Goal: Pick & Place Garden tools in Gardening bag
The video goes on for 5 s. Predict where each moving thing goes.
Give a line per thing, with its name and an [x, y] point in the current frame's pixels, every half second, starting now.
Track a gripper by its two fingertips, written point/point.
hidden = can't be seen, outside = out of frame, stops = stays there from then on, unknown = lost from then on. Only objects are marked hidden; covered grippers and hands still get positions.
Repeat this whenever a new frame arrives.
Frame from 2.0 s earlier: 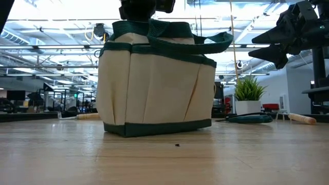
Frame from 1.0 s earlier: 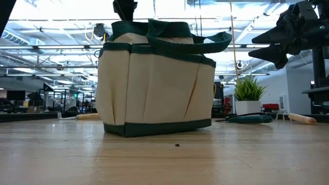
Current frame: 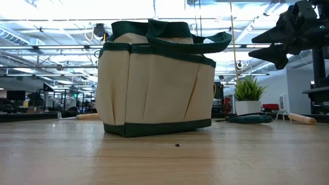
robot's right gripper: [251, 39]/[248, 52] [251, 39]/[248, 52] [251, 39]/[248, 52] [251, 39]/[248, 52] [251, 39]/[248, 52] [251, 38]/[248, 51] [251, 39]/[248, 51] [251, 39]/[248, 51] [251, 38]/[248, 52] [249, 21]/[246, 37] [245, 8]/[241, 23]

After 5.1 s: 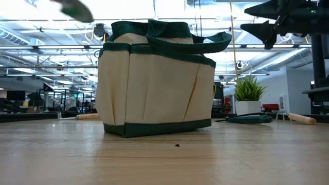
garden trowel with wooden handle: [68, 5] hidden hidden hidden hidden [176, 5] [177, 5] stops
robot's right gripper: [242, 10]/[239, 24] [223, 2]/[222, 11] [193, 2]/[194, 2] outside outside outside outside outside outside outside outside

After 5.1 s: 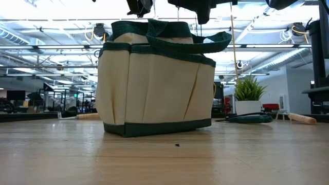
garden trowel with wooden handle: [178, 7] [184, 11] [189, 15] [196, 16] [202, 7] [191, 2] [189, 1] [190, 2] [191, 3] [191, 3] hidden
robot's right gripper: [168, 1]/outside [171, 6]/[172, 4] [172, 11]/[174, 10] [186, 13]/[187, 13] outside outside outside outside outside outside outside

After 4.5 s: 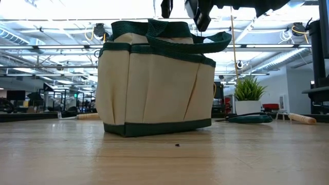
garden trowel with wooden handle: [191, 3] hidden hidden [139, 6] [136, 20] [136, 30] [137, 39] hidden hidden hidden hidden
robot's left gripper: outside outside outside outside [161, 1]/outside [160, 11]/[163, 8] [159, 21]/[162, 18] [157, 26]/[160, 23] [154, 32]/[157, 28] [152, 34]/[160, 25] [146, 2]/outside
robot's right gripper: outside outside outside/[177, 8] outside/[179, 14] [190, 8]/[187, 20] [216, 10]/[212, 19] [244, 3]/[237, 12] outside/[252, 4] [266, 6]/[259, 15] stops

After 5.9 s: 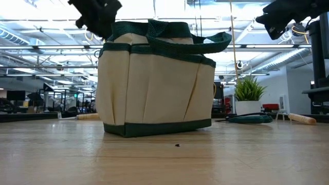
robot's left gripper: [115, 41]/[121, 40] [107, 61]/[113, 60] [97, 80]/[103, 80] [88, 91]/[94, 90] [92, 103]/[97, 103] [90, 107]/[94, 107] [95, 110]/[98, 110] [96, 122]/[97, 123] [97, 123]/[98, 123] [104, 104]/[105, 104] [115, 76]/[116, 75]

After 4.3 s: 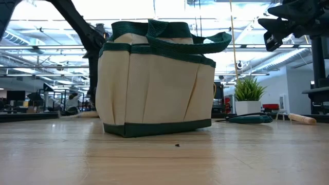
hand rake with wooden handle: [84, 115] hidden hidden hidden [136, 22] [138, 12] [136, 4] hidden hidden hidden hidden
robot's left gripper: [100, 115]/[101, 115] [111, 87]/[112, 86] [126, 61]/[127, 58] [139, 37]/[139, 33] [146, 15]/[145, 10] outside outside outside outside outside outside
robot's right gripper: [266, 9]/[258, 18] [266, 9]/[258, 18] [266, 9]/[258, 18] [266, 7]/[258, 16] [266, 7]/[258, 16] [266, 7]/[258, 16] [273, 3]/[263, 13] [273, 3]/[263, 13] outside/[270, 8] stops

